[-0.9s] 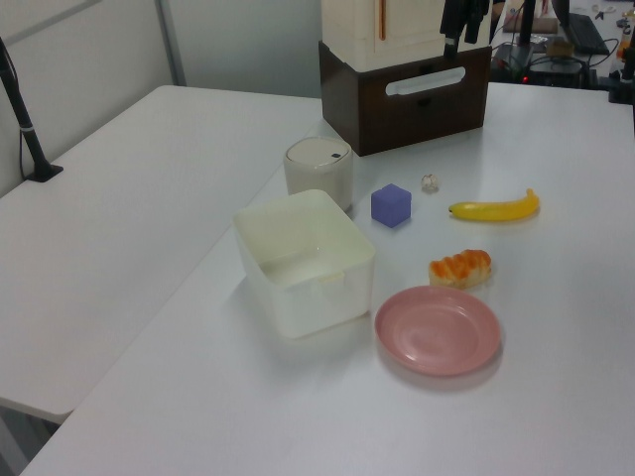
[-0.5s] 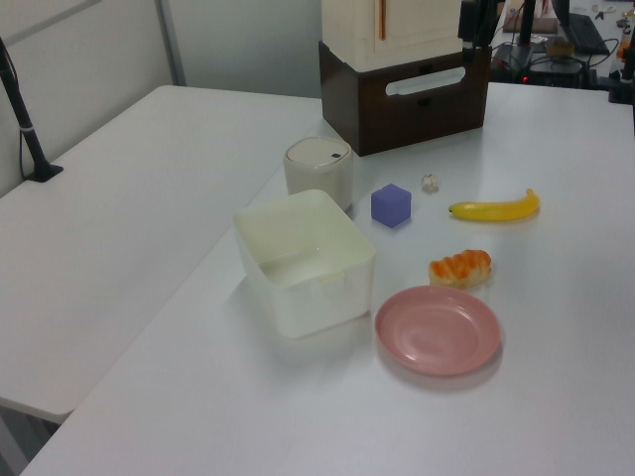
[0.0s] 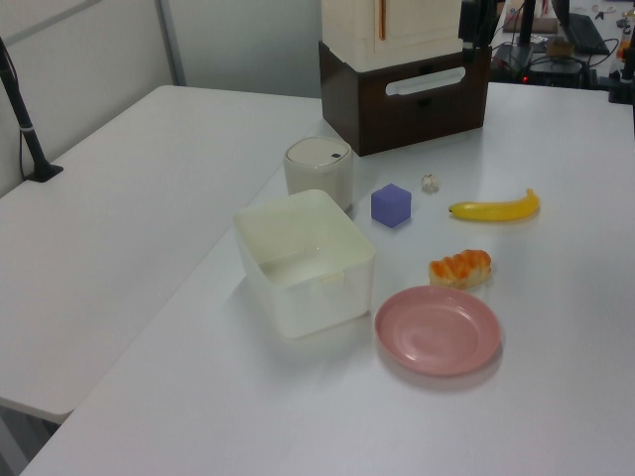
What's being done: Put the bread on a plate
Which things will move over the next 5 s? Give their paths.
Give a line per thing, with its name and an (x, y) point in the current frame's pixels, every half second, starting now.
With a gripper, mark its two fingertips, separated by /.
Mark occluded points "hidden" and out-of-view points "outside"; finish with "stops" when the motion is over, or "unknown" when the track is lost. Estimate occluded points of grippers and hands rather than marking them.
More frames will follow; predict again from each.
golden bread roll: (460, 270) (460, 270) (460, 270) (460, 270) (460, 270) (460, 270) (460, 270) (460, 270) (460, 271) (457, 270) (441, 266)
gripper: (483, 48)/(470, 63) (483, 48)/(469, 63) (483, 48)/(469, 63) (480, 68)/(469, 85) (471, 171)/(468, 206) (459, 218)/(461, 255) (458, 220)/(465, 256) (469, 235)/(480, 272) (473, 245)/(486, 281) (476, 252)/(478, 259) (467, 254)/(467, 256)

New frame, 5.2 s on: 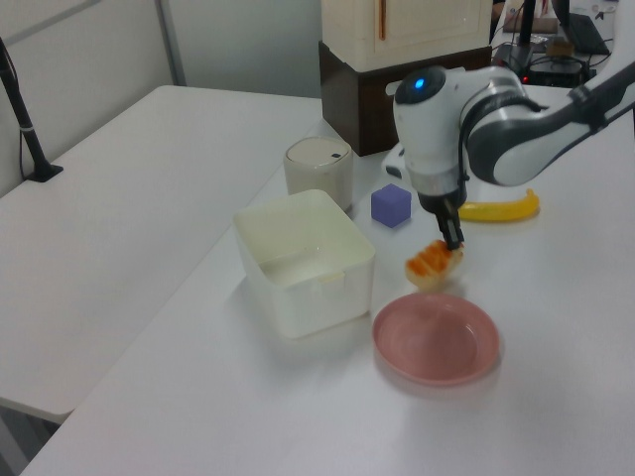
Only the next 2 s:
golden bread roll: (434, 265) (413, 245) (438, 293) (440, 314) (440, 320)
gripper: (454, 246)/(455, 248) (430, 220)/(430, 222) (464, 279)/(465, 281) (457, 272)/(460, 300) (465, 170)/(470, 206)

